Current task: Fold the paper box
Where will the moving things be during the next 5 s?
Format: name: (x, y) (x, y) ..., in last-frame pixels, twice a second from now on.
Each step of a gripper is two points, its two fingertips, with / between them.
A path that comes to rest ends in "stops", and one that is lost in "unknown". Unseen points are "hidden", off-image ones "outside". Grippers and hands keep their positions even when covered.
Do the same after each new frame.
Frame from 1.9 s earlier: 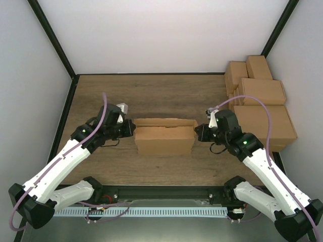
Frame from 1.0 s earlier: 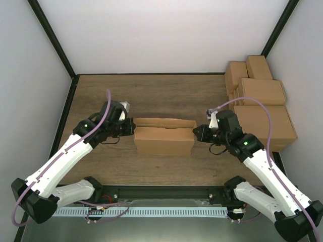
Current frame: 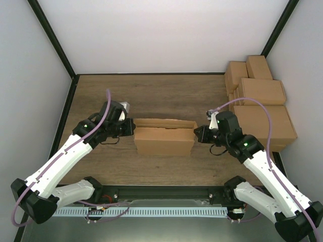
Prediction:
brown cardboard box: (165, 138) (165, 138) (165, 139) (165, 139) (165, 139) (163, 141) (160, 141) (153, 140) (155, 140) (159, 140) (159, 140)
robot's left gripper: (134, 127)/(135, 127) (134, 127)/(134, 127) (134, 129)/(134, 129) (135, 131)/(135, 131) (135, 133)/(135, 133) (134, 134)/(134, 134) (130, 134)/(130, 134) (124, 135)/(124, 135) (127, 135)/(127, 135) (130, 136)/(131, 136) (130, 137)/(131, 137)
robot's right gripper: (195, 131)/(195, 131) (195, 131)/(195, 131) (194, 131)/(195, 131) (194, 130)/(194, 130) (194, 132)/(194, 132) (192, 136)/(192, 136) (188, 134)/(188, 134) (179, 129)/(181, 129) (176, 139)/(189, 138) (178, 128)/(196, 129) (181, 120)/(198, 125)

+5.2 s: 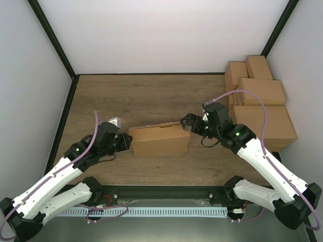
robot's left gripper: (128, 139)/(132, 138) (122, 137)/(133, 134) (112, 117)/(130, 111) (96, 123)/(110, 110) (100, 123)/(115, 110) (109, 128)/(123, 117) (122, 144)/(132, 131) (127, 141)/(134, 126) (130, 140)/(138, 125) stops
robot's right gripper: (181, 120)/(198, 126) (184, 119)/(201, 124) (189, 120)/(207, 122) (186, 119)/(203, 119) (182, 123)/(200, 122) (181, 117)/(198, 120) (180, 120)/(197, 126) (184, 116)/(200, 124) (186, 116)/(201, 122) (186, 117)/(200, 119) (186, 118)/(198, 120)

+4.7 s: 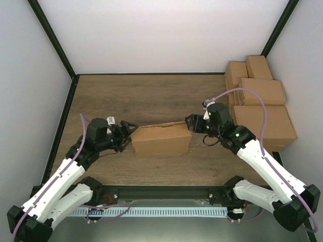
robot's left gripper: (131, 139)/(138, 126) (132, 138)/(137, 128) (132, 141)/(136, 132) (128, 138)/(136, 125) (125, 120)/(129, 114) (136, 117)/(136, 117) (139, 129)/(139, 129) (139, 126)/(139, 126) (141, 134)/(141, 134) (138, 128)/(139, 128) (139, 138)/(139, 138)
robot's right gripper: (186, 118)/(199, 120) (186, 119)/(197, 120) (186, 126)/(195, 126) (184, 123)/(199, 124) (189, 109)/(199, 110) (181, 113)/(181, 113) (180, 127)/(180, 127) (179, 123)/(179, 123) (180, 129)/(180, 129) (181, 126)/(181, 126) (181, 130)/(181, 130)

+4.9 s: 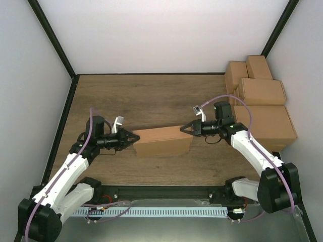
brown cardboard box: (163, 141) (163, 141) (163, 141) (163, 139) (159, 136) (157, 135) (158, 135) (159, 135) (161, 135) (161, 135) (163, 137)
robot's left gripper: (139, 138)/(139, 138) (128, 130)/(135, 124) (128, 138)/(136, 134) (134, 133)/(137, 131) (129, 127)/(138, 125) (121, 144)/(131, 136) (125, 145)/(140, 140) (125, 138)/(135, 134) (136, 139)/(141, 137) (132, 140)/(141, 135) (129, 142)/(137, 135)
robot's right gripper: (181, 130)/(181, 130) (184, 117)/(192, 118) (188, 121)/(198, 122) (185, 125)/(191, 125) (184, 128)/(193, 126) (185, 134)/(198, 135) (181, 138)/(194, 141) (178, 143)/(191, 146) (178, 142)/(190, 145) (183, 140)/(188, 142) (187, 141)/(189, 142)

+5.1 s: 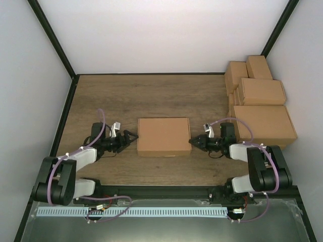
brown cardboard box: (164, 137) (165, 137) (166, 135) (182, 129) (212, 126) (250, 125) (263, 122) (267, 119) (266, 118) (263, 118) (263, 117)
robot's left gripper: (130, 143)/(138, 136) (138, 146)/(145, 138) (146, 140)/(150, 135) (153, 137)/(157, 133) (185, 130)/(190, 125) (221, 132)/(227, 127) (241, 127)/(247, 121) (241, 124)/(248, 118) (236, 123)/(248, 113) (227, 121)/(241, 113) (221, 119)/(237, 112)
robot's right gripper: (190, 141)/(191, 142) (191, 141)/(192, 142) (193, 139)/(196, 141) (199, 114)/(210, 118) (209, 76)/(219, 77) (228, 60)/(237, 61) (232, 63)/(242, 65) (228, 64)/(238, 67) (224, 66)/(234, 69) (222, 67)/(231, 70) (222, 69)/(231, 72)

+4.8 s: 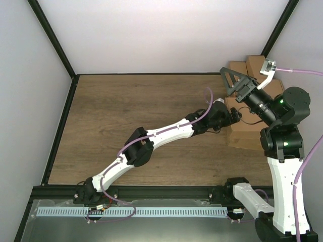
brown cardboard box: (261, 117) (265, 117) (268, 117) stops
robot's left gripper: (224, 120)/(239, 113) (222, 113)/(228, 110) (229, 115)/(229, 115) (236, 118)/(241, 114) (170, 106)/(187, 102) (106, 116)/(126, 114) (84, 117)/(103, 110) (84, 120)/(103, 114) (88, 112)/(106, 108) stops
robot's right gripper: (222, 69)/(231, 72) (221, 70)/(231, 72) (221, 71)/(231, 73) (221, 71)/(231, 73) (209, 84)/(221, 87) (185, 106)/(199, 108) (187, 114)/(203, 106) (199, 116)/(216, 110) (199, 118)/(216, 110) (205, 115)/(222, 109) (204, 115)/(221, 109)

